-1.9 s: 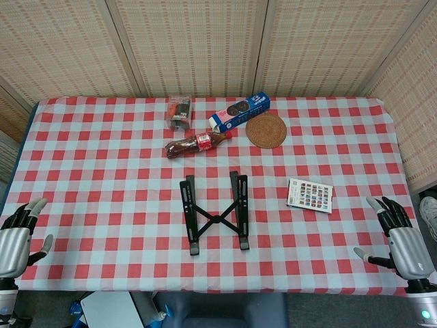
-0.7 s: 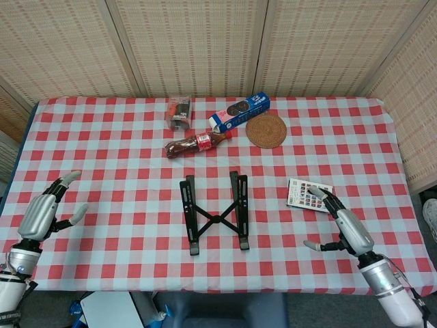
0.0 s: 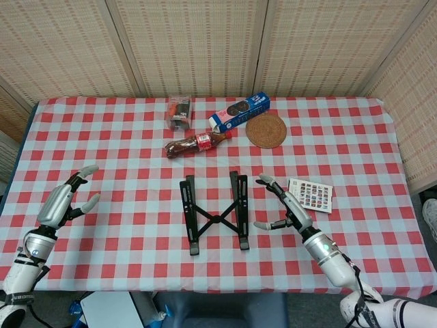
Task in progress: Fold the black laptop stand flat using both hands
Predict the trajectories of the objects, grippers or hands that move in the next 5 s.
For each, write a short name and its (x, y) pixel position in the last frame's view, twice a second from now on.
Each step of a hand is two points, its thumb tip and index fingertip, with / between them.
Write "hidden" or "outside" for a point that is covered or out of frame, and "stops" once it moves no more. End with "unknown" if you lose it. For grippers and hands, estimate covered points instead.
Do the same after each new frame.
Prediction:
black folding laptop stand: (215, 212) (208, 216) (206, 218) (205, 220) (204, 225) stops
left robot hand: (99, 195)/(98, 167) (118, 195)/(117, 168) (139, 199)/(145, 180) (155, 217)/(168, 200) (156, 240)/(170, 218) (155, 256)/(171, 234) (153, 259)/(170, 238) (152, 255)/(168, 233) (155, 251)/(168, 228) (166, 258)/(181, 229) (171, 258)/(182, 236)
right robot hand: (254, 223)/(259, 176) (239, 229)/(243, 181) (236, 235)/(237, 186) (240, 249)/(236, 197) (247, 272)/(234, 215) (244, 276)/(231, 220) (236, 279)/(221, 225) (236, 285)/(221, 233) (239, 285)/(225, 233) (246, 274)/(235, 218) (251, 264)/(241, 205)

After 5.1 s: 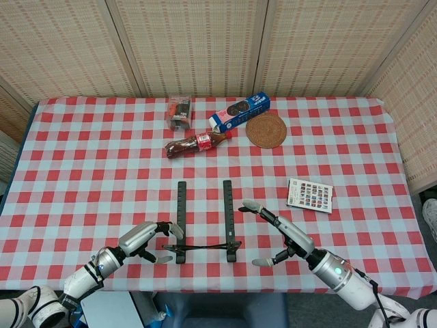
left robot hand: (172, 258)/(182, 238) (175, 256)/(180, 243) (176, 252)/(178, 243) (176, 251)/(178, 243) (174, 250)/(175, 242) stops
right robot hand: (252, 262)/(242, 202) (253, 263)/(243, 204) (253, 263)/(244, 203) (254, 262)/(245, 207) (254, 259)/(245, 226) (246, 256)/(241, 238) (239, 254)/(237, 241) (236, 251)/(234, 241) (233, 251)/(232, 242) (231, 252)/(231, 243) (230, 253)/(228, 242)

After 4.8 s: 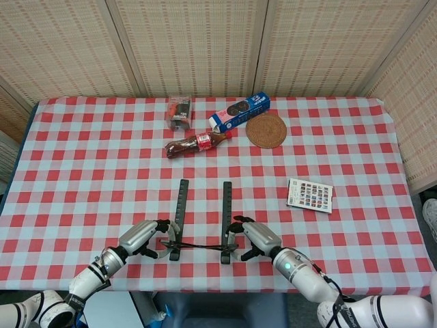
left robot hand: (171, 249)/(173, 241) (172, 248)/(178, 236) (164, 245)/(171, 213) (153, 236)/(158, 200) (143, 218)/(155, 184) (160, 213)/(181, 181) (170, 207)/(192, 178) (172, 205)/(193, 176) stops
right robot hand: (231, 253)/(230, 243) (229, 254)/(224, 241) (221, 251)/(215, 206) (227, 227)/(228, 176) (239, 225)/(228, 177) (244, 236)/(215, 202) (236, 235)/(208, 209) (233, 234)/(204, 211) (232, 234)/(200, 213) stops

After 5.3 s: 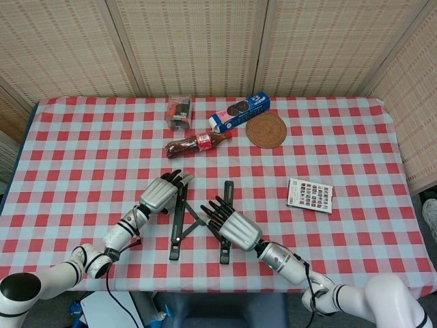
left robot hand: (174, 206)/(193, 176) (177, 210)/(194, 178) (178, 213)/(194, 180) (176, 213)/(191, 180) (171, 210)/(184, 176) (142, 204)/(155, 164) (139, 200)/(147, 162) (134, 202)/(142, 164) stops
right robot hand: (230, 234)/(198, 215) (228, 235)/(195, 215) (223, 234)/(190, 213) (219, 234)/(185, 213) (217, 234)/(182, 214) (214, 241)/(182, 228) (213, 239)/(176, 230) (213, 239)/(175, 234) (212, 239)/(174, 235) (211, 239)/(181, 236) (209, 237)/(184, 234)

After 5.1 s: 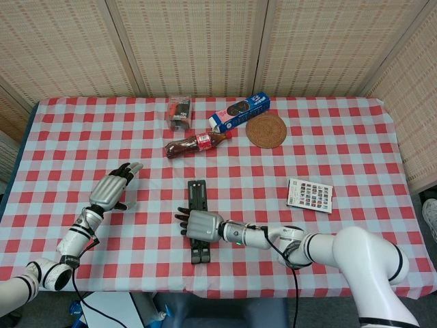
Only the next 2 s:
left robot hand: (135, 203)/(143, 165) (122, 195)/(125, 156) (89, 200)/(85, 159) (72, 222)/(65, 180) (62, 236)/(54, 193)
right robot hand: (209, 236)/(184, 234) (210, 219)/(185, 198) (285, 199)/(268, 169) (329, 217)/(321, 184) (355, 228)/(353, 192)

